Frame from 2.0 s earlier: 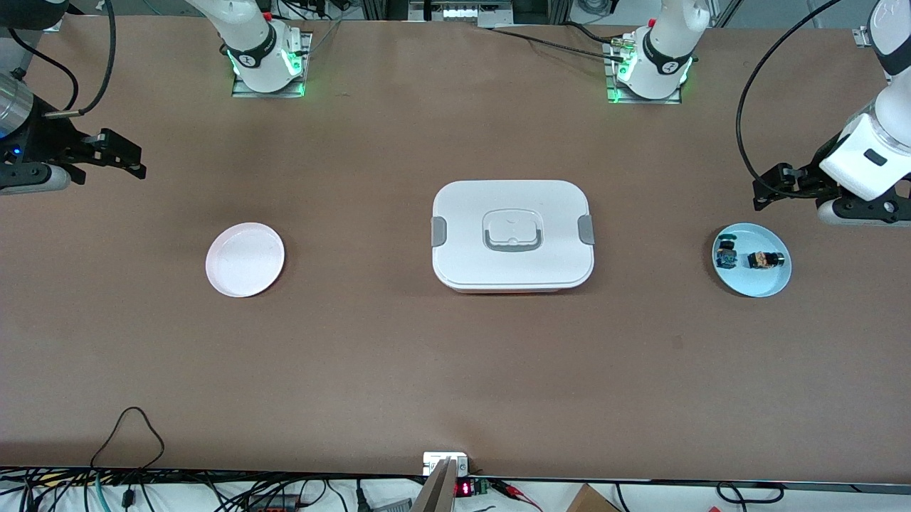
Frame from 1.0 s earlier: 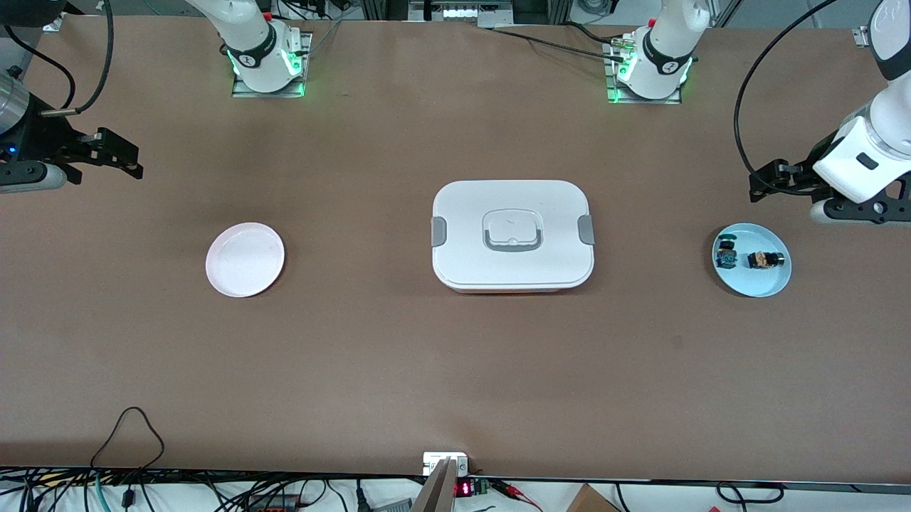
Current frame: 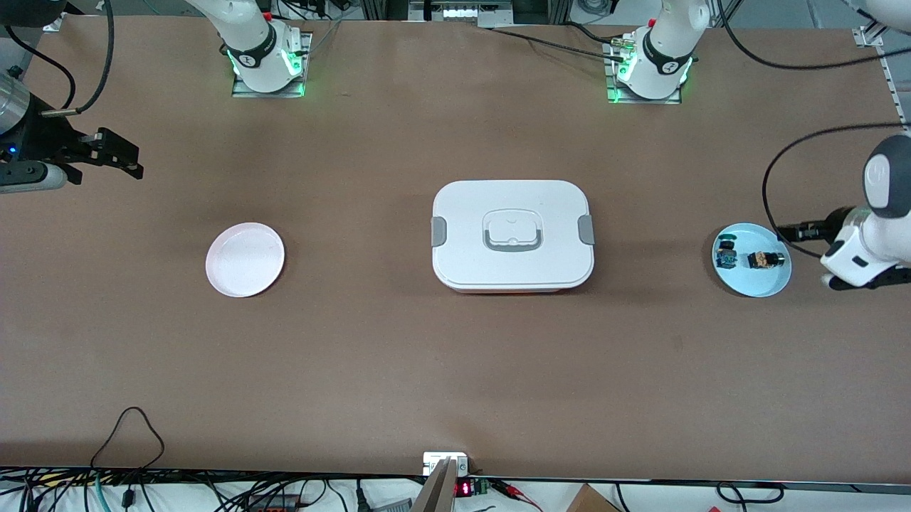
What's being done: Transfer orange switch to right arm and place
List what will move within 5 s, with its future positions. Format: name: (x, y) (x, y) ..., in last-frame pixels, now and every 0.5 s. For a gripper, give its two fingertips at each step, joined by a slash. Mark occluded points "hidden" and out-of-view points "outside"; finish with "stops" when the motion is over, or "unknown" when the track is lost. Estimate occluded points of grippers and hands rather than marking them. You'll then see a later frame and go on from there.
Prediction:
orange and black switch: (766, 260) (766, 260) (766, 260) (764, 258) (762, 256) (768, 253) (778, 249) (716, 255) (649, 264) (591, 277) (512, 257)
robot's left gripper: (781, 232)/(829, 225) (774, 267)/(817, 264) (753, 267)/(792, 265) (752, 264)/(791, 262) (748, 262)/(786, 259) (752, 263)/(781, 263) (769, 254)/(801, 258) (719, 253)/(748, 261) (639, 252)/(654, 273) (595, 266)/(600, 300) (506, 234)/(505, 274)
robot's right gripper: (81, 177)/(138, 172) (82, 176)/(139, 172) (82, 176)/(139, 171) (90, 176)/(148, 171) (87, 174)/(144, 169) (81, 172)/(139, 167) (79, 171)/(138, 168) (81, 170)/(139, 166) (82, 168)/(140, 164) (116, 165)/(168, 157) (186, 152)/(217, 129)

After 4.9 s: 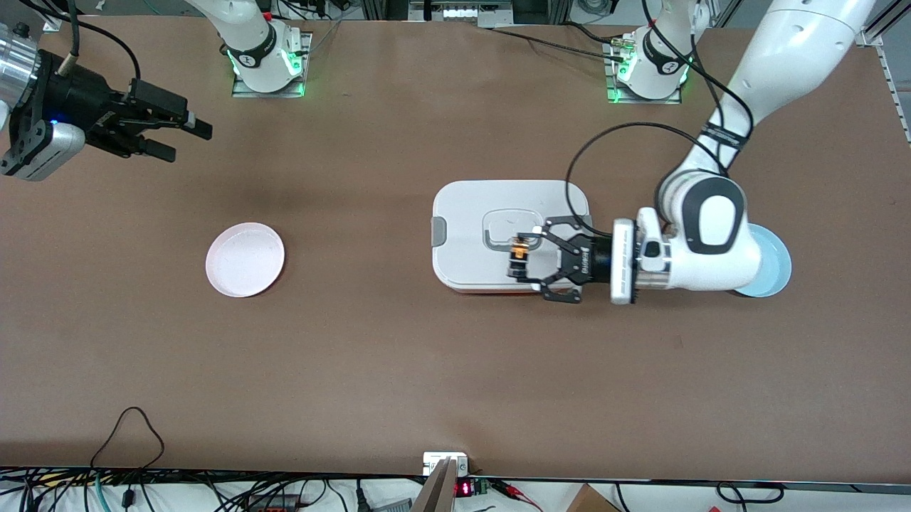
orange and black switch: (518, 260) (466, 228) (443, 212) (442, 211) (438, 206) (431, 198) (424, 190) (419, 181) stops
robot's left gripper: (514, 237)/(513, 277) (460, 211)/(462, 255) (441, 191)/(441, 235) (440, 190)/(440, 234) (439, 188)/(438, 231) (434, 183)/(433, 226) (419, 162)/(415, 205) stops
robot's right gripper: (178, 154)/(212, 133) (246, 149)/(253, 120) (308, 160)/(300, 143) (368, 174)/(363, 163) (415, 174)/(409, 167) (434, 172)/(430, 164) (432, 178)/(428, 171) (415, 190)/(409, 185) (411, 191)/(404, 186) (414, 187)/(409, 182) (426, 181)/(424, 176)

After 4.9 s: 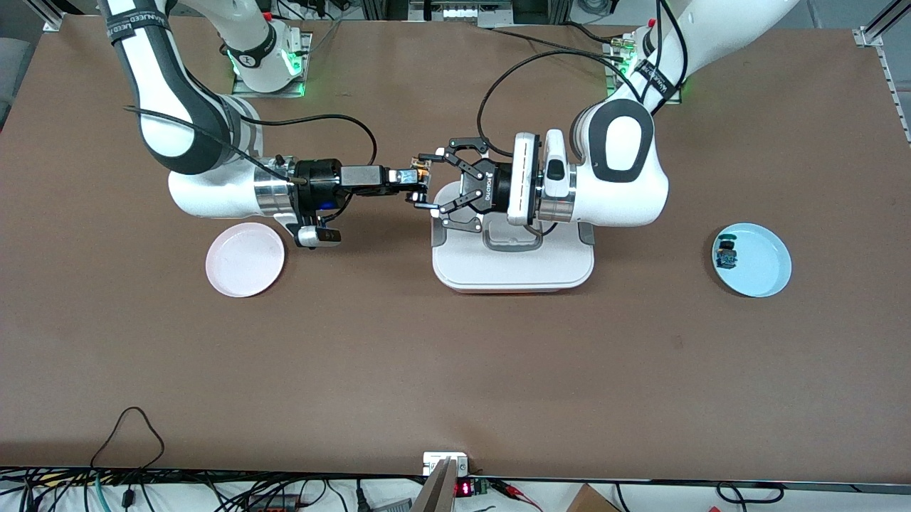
orange and black switch: (419, 181) (419, 180) (419, 178) (413, 176) (363, 185) (312, 194) (264, 203) (249, 223) (234, 243) (239, 249) (243, 250)
robot's left gripper: (418, 161)/(415, 203) (419, 160)/(415, 203) (426, 154)/(421, 209) (460, 148)/(452, 207) (504, 148)/(505, 203) (553, 169)/(576, 213) (618, 176)/(662, 203) (699, 192)/(758, 201) (760, 204)/(817, 205) (748, 191)/(804, 192) (747, 189)/(803, 189)
robot's right gripper: (424, 182)/(420, 176) (427, 181)/(426, 176) (427, 179)/(426, 174) (425, 176)/(424, 171) (391, 176)/(391, 168) (326, 185)/(330, 176) (259, 203)/(269, 189) (214, 231)/(223, 214) (218, 254)/(223, 237) (231, 257)/(235, 241) (236, 261)/(240, 246)

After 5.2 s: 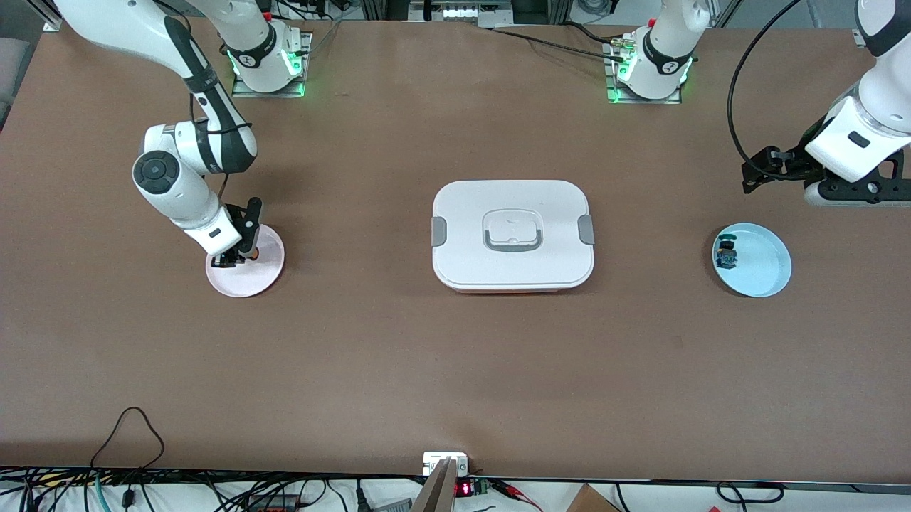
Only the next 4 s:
robot's right gripper: (236, 261)/(240, 246) (239, 257)/(243, 242) (226, 265)/(236, 233) (194, 263)/(214, 226) (165, 249)/(203, 217) (161, 206)/(207, 196) (67, 197)/(128, 195) (68, 196)/(123, 197) (70, 181)/(125, 182)

